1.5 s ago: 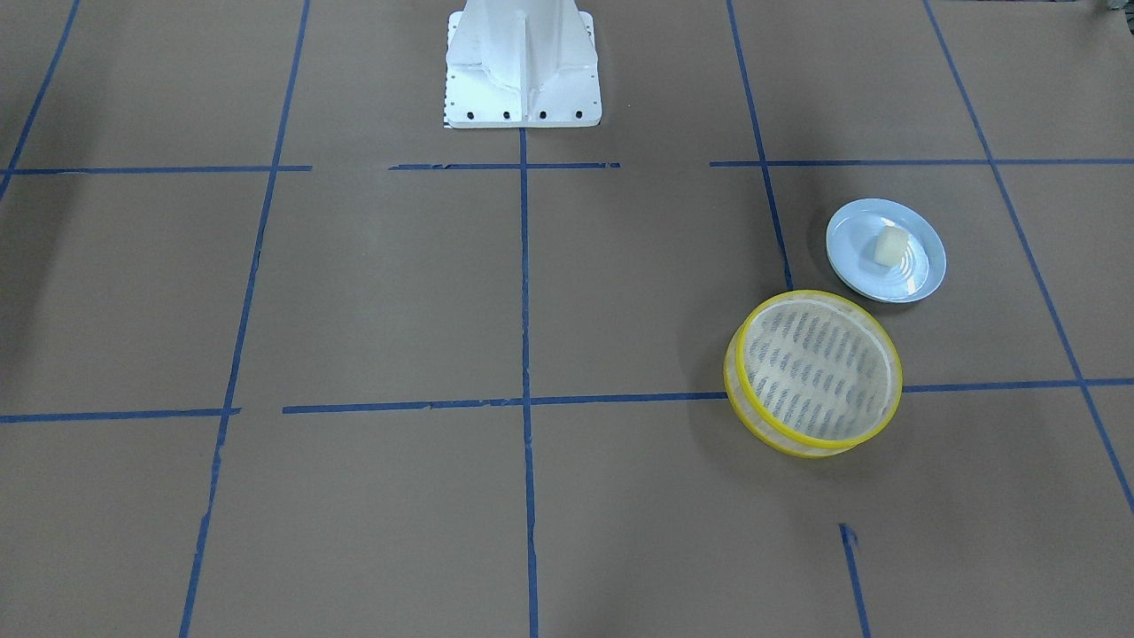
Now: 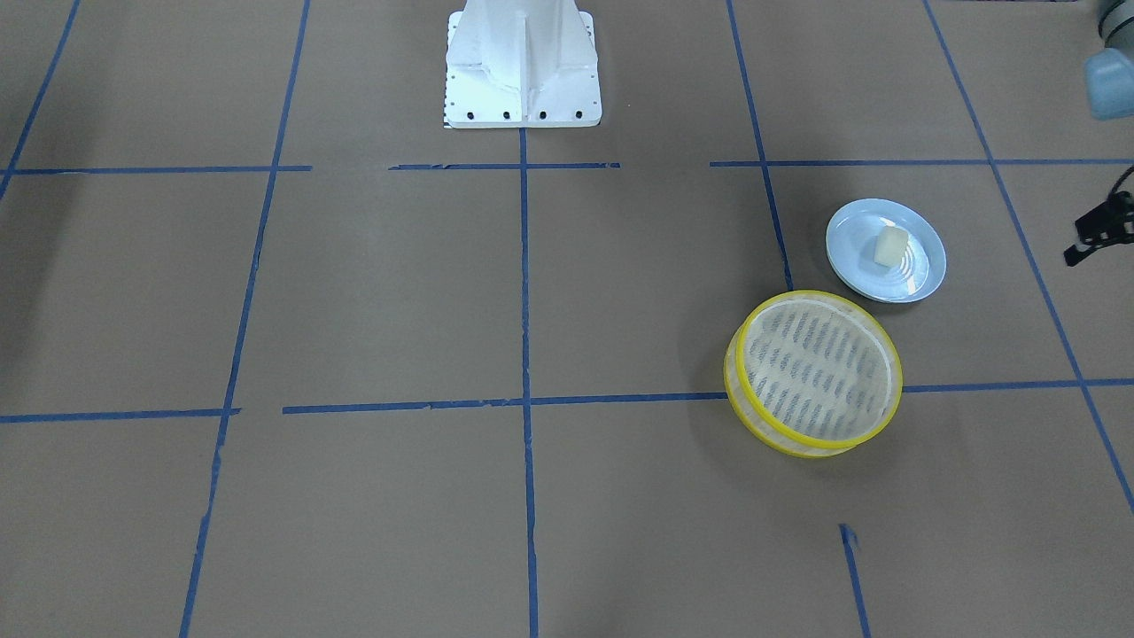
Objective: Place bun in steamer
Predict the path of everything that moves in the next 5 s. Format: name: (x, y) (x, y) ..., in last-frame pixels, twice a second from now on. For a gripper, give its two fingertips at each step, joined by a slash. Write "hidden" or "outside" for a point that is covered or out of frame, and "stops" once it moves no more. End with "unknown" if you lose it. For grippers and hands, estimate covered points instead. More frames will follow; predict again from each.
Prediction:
white bun: (891, 246) (891, 246) (891, 246) (892, 247) (892, 247) (893, 248) (881, 245) (871, 289) (849, 327) (826, 349) (821, 351)
robot's left gripper: (1124, 276)/(1057, 263) (983, 272)/(922, 261) (933, 265)/(876, 252) (922, 263)/(873, 251) (908, 258)/(872, 249) (898, 256)/(874, 250) (879, 247)/(869, 244) (871, 292)/(856, 290) (857, 351)/(842, 351) (822, 356)/(808, 357) (813, 360)/(795, 361)

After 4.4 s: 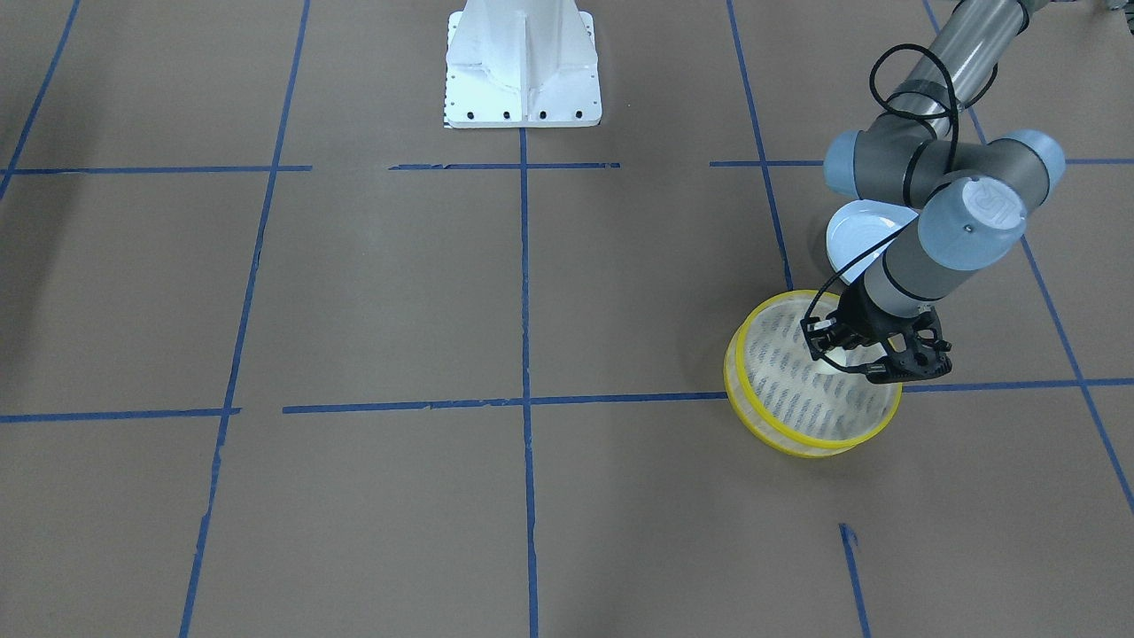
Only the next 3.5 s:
robot's left gripper: (831, 356)/(817, 358) (811, 358)/(795, 359) (850, 367)/(799, 371) (1016, 351)/(946, 351) outside outside outside outside

